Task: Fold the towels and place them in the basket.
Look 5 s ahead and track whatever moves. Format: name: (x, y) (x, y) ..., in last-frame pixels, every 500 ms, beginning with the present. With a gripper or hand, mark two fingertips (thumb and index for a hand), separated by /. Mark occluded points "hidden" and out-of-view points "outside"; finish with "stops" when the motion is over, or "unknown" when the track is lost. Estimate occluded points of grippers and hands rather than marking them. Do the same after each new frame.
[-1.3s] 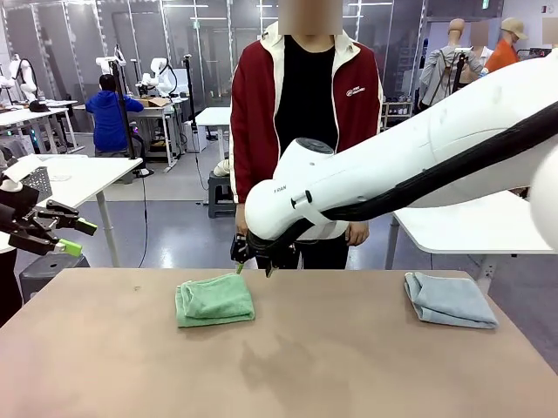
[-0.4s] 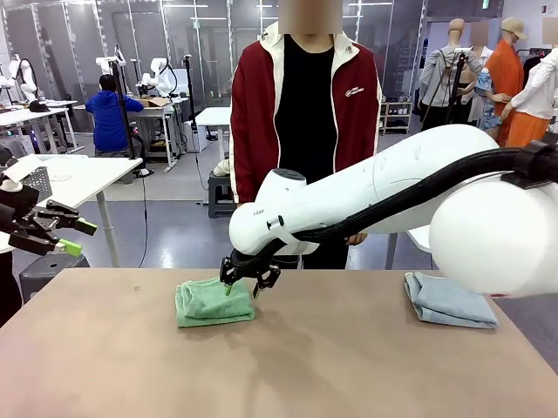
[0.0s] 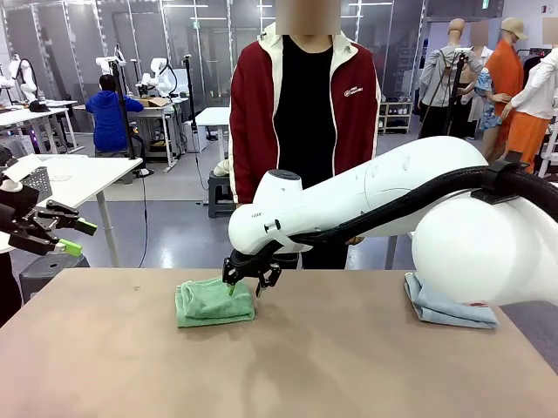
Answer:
green towel: (214, 300) (215, 301) (216, 301) (217, 301) (257, 308) (308, 315) (330, 310) (347, 306) (371, 294) (412, 270) (428, 261)
robot's right gripper: (256, 296)/(230, 293) (248, 298)/(234, 297) (243, 299)/(240, 299) (243, 297)/(241, 296) (271, 287)/(269, 287) (324, 284)/(322, 284) (358, 268)/(356, 268) (356, 270)/(353, 269) (378, 259)/(375, 258) (419, 241)/(416, 241) (435, 231)/(433, 230)

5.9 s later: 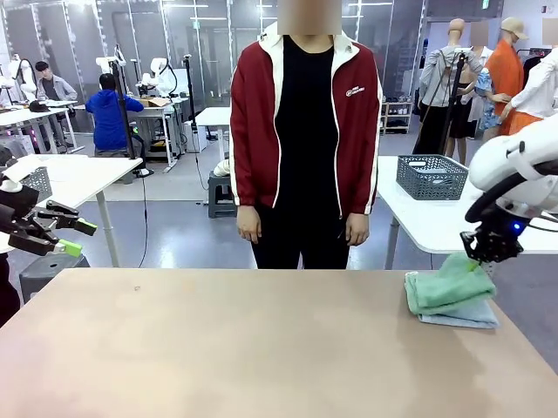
green towel: (451, 288) (455, 291) (458, 293) (459, 297) (459, 297) (459, 297) (459, 297) (459, 297) (438, 288) (414, 207) (420, 195)
light blue towel: (450, 301) (450, 301) (450, 301) (450, 301) (450, 301) (450, 301) (450, 301) (450, 301) (429, 297) (412, 214) hidden
hand on the left: (261, 236)/(257, 244) (267, 236)/(264, 243) (276, 236)/(272, 243) (290, 237)/(285, 244) (287, 241)/(282, 247) (282, 257)/(278, 265) (270, 267)/(266, 275) (262, 267)/(257, 277) (258, 271)/(254, 280) (314, 268)/(309, 278) (327, 260)/(326, 268)
hand on the right: (347, 239)/(349, 246) (353, 240)/(355, 246) (360, 241)/(362, 247) (368, 243)/(368, 249) (368, 246)/(368, 252) (374, 253)/(374, 258) (395, 255)/(400, 261) (472, 261)/(488, 272) (426, 273)/(443, 273) (407, 187)/(415, 184) (404, 179)/(412, 175)
robot's right gripper: (471, 270)/(469, 270) (489, 287)/(482, 285) (493, 282)/(471, 277) (515, 245)/(481, 239) outside/(502, 212) outside/(514, 215) outside/(510, 215) stops

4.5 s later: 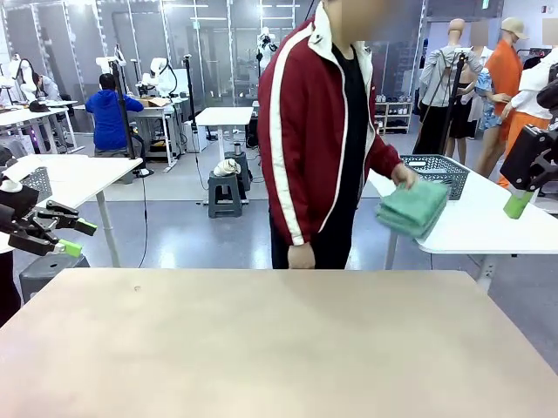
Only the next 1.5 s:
green towel: (414, 207) (420, 195) (427, 183) (432, 173)
hand on the left: (314, 268)/(309, 278) (327, 260)/(326, 268) (340, 251)/(344, 257) (350, 244)/(357, 249)
hand on the right: (407, 187)/(415, 184) (404, 179)/(412, 175) (402, 170)/(408, 167) (399, 163)/(405, 160)

